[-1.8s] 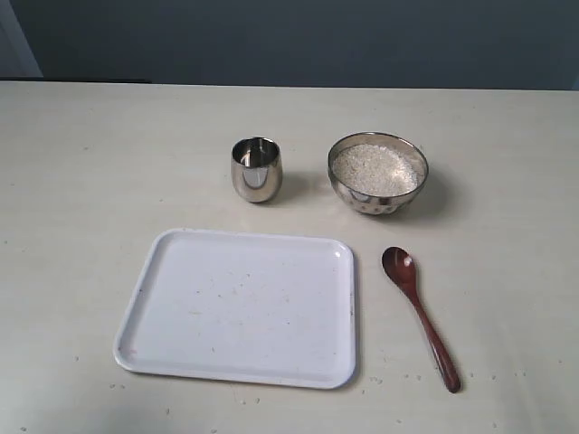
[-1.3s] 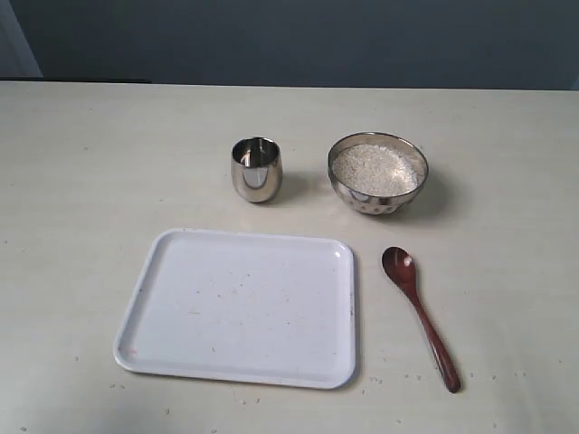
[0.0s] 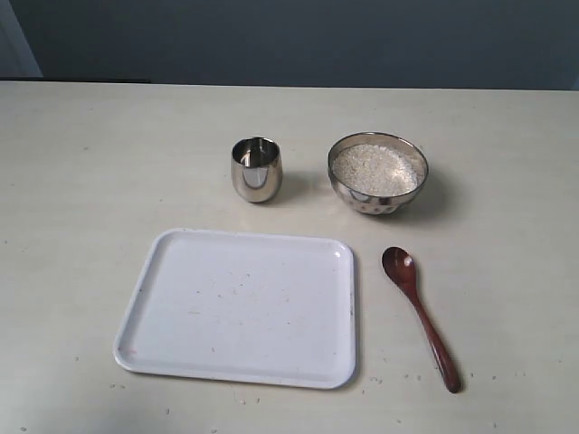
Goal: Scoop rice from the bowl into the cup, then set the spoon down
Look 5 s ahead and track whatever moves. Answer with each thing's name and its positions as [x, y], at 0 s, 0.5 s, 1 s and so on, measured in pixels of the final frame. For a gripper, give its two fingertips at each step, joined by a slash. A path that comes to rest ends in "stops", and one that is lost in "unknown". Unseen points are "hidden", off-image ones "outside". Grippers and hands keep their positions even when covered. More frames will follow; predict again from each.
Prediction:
wooden spoon: [420, 315] [420, 315] [420, 315] [420, 315] [427, 319] [437, 323] [467, 195] [457, 159] [433, 151] [415, 154] [402, 161]
robot's right gripper: outside [486, 279]/[486, 279] [438, 338]/[438, 338] [412, 338]/[453, 325] [423, 346]/[448, 336] [447, 364]/[458, 358] [481, 215]/[490, 206] [481, 173]/[485, 161] [450, 165]/[451, 152] [432, 168]/[433, 157] [416, 174]/[417, 163]

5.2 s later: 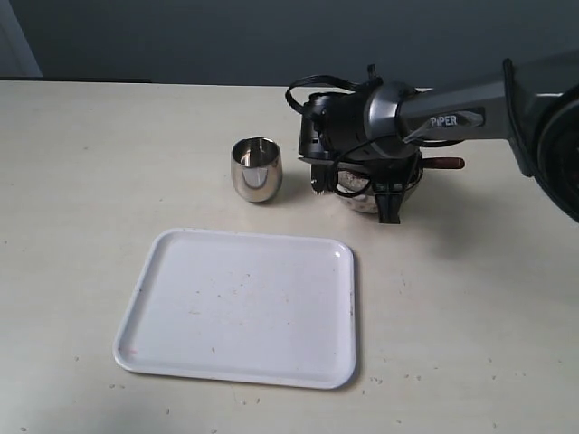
wooden spoon: [398, 163] [400, 174] [409, 180] [412, 161] [413, 145] [403, 149] [404, 152] [406, 156] [428, 153] [424, 158] [407, 164]
robot's right gripper: [415, 176]/[416, 165] [423, 188]/[424, 177] [427, 198]/[430, 187] [431, 189]/[434, 179] [429, 156]/[431, 145] [419, 161]/[420, 150] [423, 164]/[424, 152] [420, 173]/[421, 162] [445, 166]/[447, 154] [443, 170]/[445, 159] [426, 176]/[427, 165]

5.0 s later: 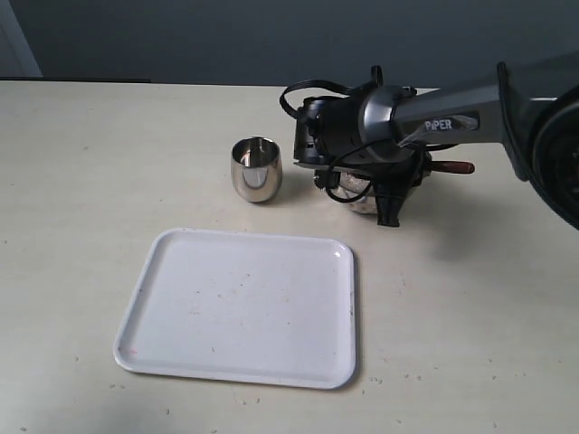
wooden spoon: [407, 164] [395, 162] [391, 156] [392, 157] [400, 157] [401, 160] [402, 163] [404, 166] [405, 170] [408, 163] [397, 157]
robot's right gripper: [426, 176]/[427, 165] [414, 175]/[415, 164] [426, 149]/[426, 138] [422, 161]/[421, 150] [419, 169]/[419, 158] [414, 177]/[414, 166] [417, 179]/[417, 168] [421, 181]/[423, 171] [422, 186]/[424, 175] [426, 178]/[428, 167] [425, 171]/[428, 160]

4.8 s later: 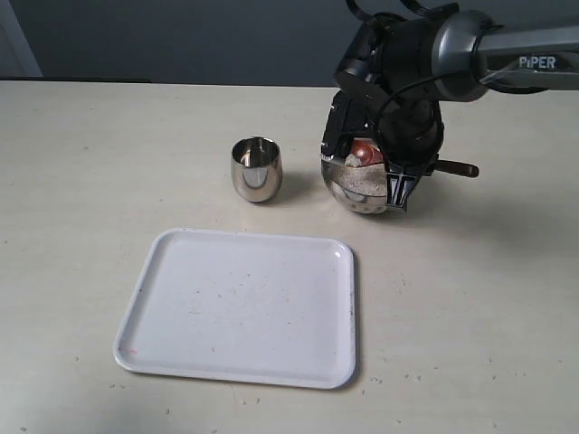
wooden spoon: [410, 159] [378, 153] [346, 148] [324, 145] [308, 145] [304, 143] [302, 135] [300, 130] [297, 126] [296, 124] [304, 134]
robot's right gripper: [426, 176]/[428, 165] [416, 170]/[419, 160] [364, 156]/[368, 146] [333, 156]/[336, 146] [323, 160]/[326, 150] [319, 157]/[322, 147] [317, 148]/[320, 138] [317, 144]/[319, 134] [309, 137]/[311, 126] [312, 138]/[315, 128] [317, 140]/[320, 130]

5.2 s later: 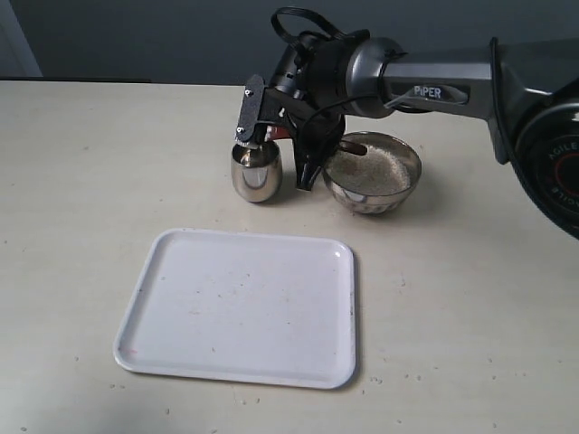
robot's right gripper: [323, 152]/[325, 142] [323, 148]/[325, 138] [323, 145]/[325, 135] [324, 143]/[326, 133] [326, 143]/[329, 132] [323, 145]/[326, 134] [328, 145]/[330, 134] [337, 144]/[339, 133] [334, 135]/[336, 124] [332, 138]/[334, 127] [329, 131]/[331, 120]

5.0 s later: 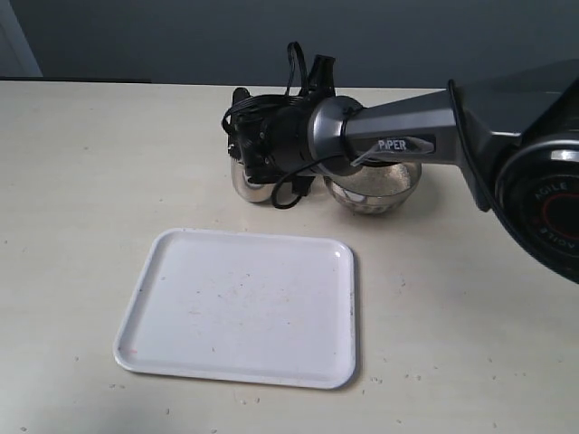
wooden spoon: [306, 128] [290, 129] [298, 127] [299, 141] [287, 175] [275, 210] [264, 274] [248, 297] [239, 306] [234, 325] [234, 325]
robot's right gripper: [329, 131]/[331, 120] [314, 134]/[316, 123] [326, 133]/[328, 122] [328, 132]/[331, 121] [318, 136]/[322, 124] [297, 229]/[301, 217] [278, 300]/[282, 289] [264, 326]/[269, 315] [258, 330]/[263, 319] [258, 343]/[274, 311] [314, 218]/[314, 218]

